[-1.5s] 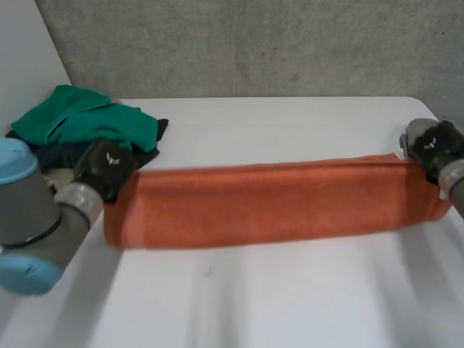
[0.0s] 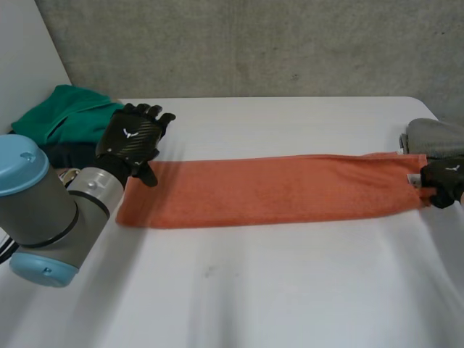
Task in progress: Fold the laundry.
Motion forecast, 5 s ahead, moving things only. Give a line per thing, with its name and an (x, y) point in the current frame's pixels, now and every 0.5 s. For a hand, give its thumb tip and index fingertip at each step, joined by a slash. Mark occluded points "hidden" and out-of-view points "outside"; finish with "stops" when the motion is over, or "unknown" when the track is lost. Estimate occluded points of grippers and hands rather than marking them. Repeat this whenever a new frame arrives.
orange towel: (276, 191) (278, 194) (281, 197) (277, 199) (250, 199) (245, 199) (245, 199) (245, 199) (244, 194) (322, 94) (419, 131)
left robot hand: (153, 183)/(174, 117) (186, 191)/(209, 127) (220, 199)/(244, 137) (233, 202)/(257, 140) (164, 186)/(178, 118) (219, 212)/(235, 150) (214, 188)/(230, 122) (239, 184)/(289, 108) (245, 186)/(304, 108) (238, 149)/(298, 62) (246, 158)/(304, 70)
right robot hand: (432, 201)/(420, 179) (404, 215)/(390, 183) (376, 228)/(360, 188) (337, 238)/(316, 190) (255, 231)/(213, 181) (275, 208)/(255, 152) (298, 199)/(277, 140) (267, 239)/(240, 180) (252, 225)/(233, 183) (336, 95)/(325, 59) (436, 145)/(427, 118)

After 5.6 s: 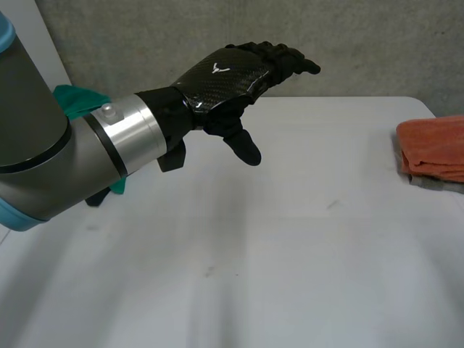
green towel: (90, 128) (90, 128) (105, 137) (173, 172) (241, 207) (296, 235) (296, 235) (295, 234) (291, 222) (277, 169) (255, 107)
left robot hand: (257, 162)/(319, 70) outside (79, 135)/(88, 101) (103, 163)/(117, 122) (127, 191)/(146, 143) (149, 214)/(172, 158) (164, 215)/(186, 153) (171, 217)/(193, 153) (178, 218)/(195, 159) (202, 215)/(206, 173) outside
right robot hand: outside outside (333, 219)/(302, 154) (335, 224)/(305, 165) (338, 230)/(308, 177) (339, 227)/(311, 181) (332, 189)/(310, 156) (323, 229)/(303, 197) (315, 184)/(301, 164) (293, 80)/(286, 61) (350, 27)/(345, 13)

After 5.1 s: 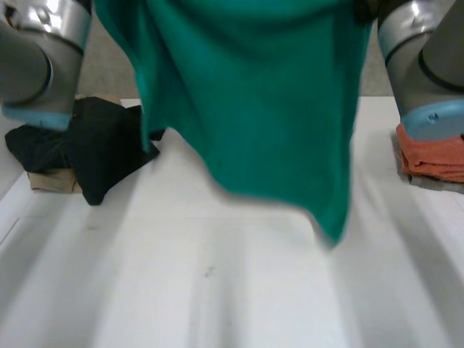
green towel: (250, 94) (223, 145) (225, 150) (215, 144) (211, 145) (272, 176) (257, 164) (252, 182) (255, 208) (252, 193) (270, 198)
left robot hand: outside (138, 132)/(149, 109) (149, 99)/(168, 74) (146, 50)/(167, 20) (99, 53)/(110, 26) (106, 152)/(116, 130) (118, 173)/(129, 149) (125, 196)/(137, 176) (135, 191)/(149, 168) (149, 165)/(168, 120) (149, 181)/(172, 119)
right robot hand: (361, 16)/(357, 3) (338, 173)/(321, 141) (289, 226)/(280, 164) (289, 208)/(292, 157) (405, 127)/(396, 108) (421, 125)/(405, 106) (403, 161)/(388, 140) (407, 195)/(389, 174) (411, 190)/(394, 166) (385, 177)/(371, 144) (412, 207)/(394, 168)

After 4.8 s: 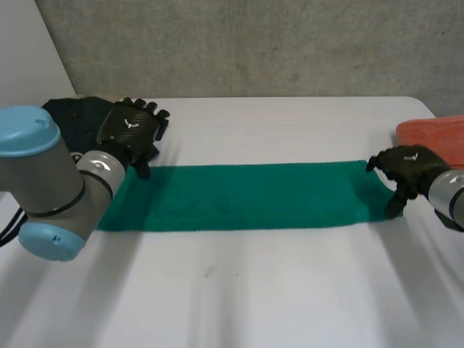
green towel: (252, 196) (297, 201) (304, 201) (270, 211) (247, 210) (238, 210) (238, 210) (238, 204) (238, 191) (396, 144) (453, 130)
left robot hand: (146, 177)/(169, 115) (153, 188)/(177, 125) (148, 183)/(173, 115) (184, 184)/(214, 115) (173, 175)/(195, 102) (183, 170)/(205, 96) (206, 169)/(234, 95) (240, 176)/(296, 100) (245, 183)/(307, 106) (247, 167)/(304, 83) (256, 167)/(315, 79)
right robot hand: (389, 215)/(368, 169) (447, 194)/(434, 167) (304, 174)/(273, 139) (333, 242)/(299, 186) (268, 238)/(224, 184) (253, 234)/(211, 179) (271, 231)/(239, 172) (258, 243)/(232, 190) (257, 199)/(239, 170) outside outside

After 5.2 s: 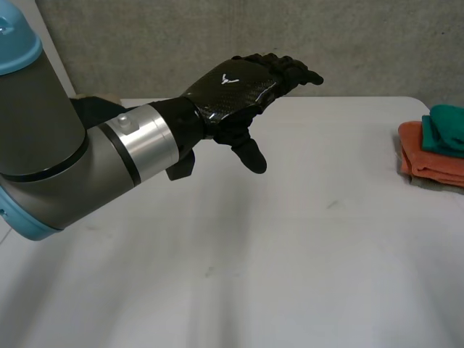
black shorts: (87, 143) (87, 143) (87, 143) (89, 143) (90, 143) (164, 174) (257, 213) (246, 171) (209, 110) (254, 199) (254, 199)
left robot hand: (262, 171)/(322, 81) (137, 143)/(164, 84) (65, 131)/(74, 93) (75, 141)/(84, 111) (84, 150)/(94, 128) (136, 169)/(151, 132) (199, 190)/(220, 133) outside outside (294, 194)/(341, 120) (154, 244)/(170, 199)
right robot hand: outside outside (320, 204)/(288, 139) (335, 210)/(305, 146) (350, 216)/(323, 152) (365, 207)/(341, 142) (380, 195)/(360, 128) (382, 198)/(362, 129) (381, 204)/(360, 134) (398, 193)/(379, 125) (341, 259)/(307, 214)

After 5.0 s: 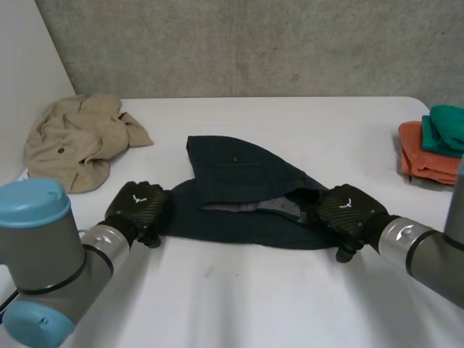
black shorts: (254, 199) (244, 139) (238, 81) (251, 35) (254, 125) (277, 211) (285, 184) (289, 187) (312, 197) (299, 200) (291, 197)
left robot hand: (154, 244)/(170, 199) outside outside outside (163, 165)/(174, 149) (156, 219)/(179, 186) (200, 140)/(215, 108) (216, 139)/(238, 79) (206, 153)/(226, 81) (201, 139)/(219, 60) (243, 154)/(261, 93)
right robot hand: (341, 259)/(307, 214) (367, 155)/(339, 117) (388, 71)/(364, 40) outside (336, 171)/(323, 145) (366, 233)/(341, 209) (370, 171)/(356, 152) (376, 180)/(352, 147) (408, 189)/(389, 157) (334, 208)/(299, 168) (316, 199)/(281, 158)

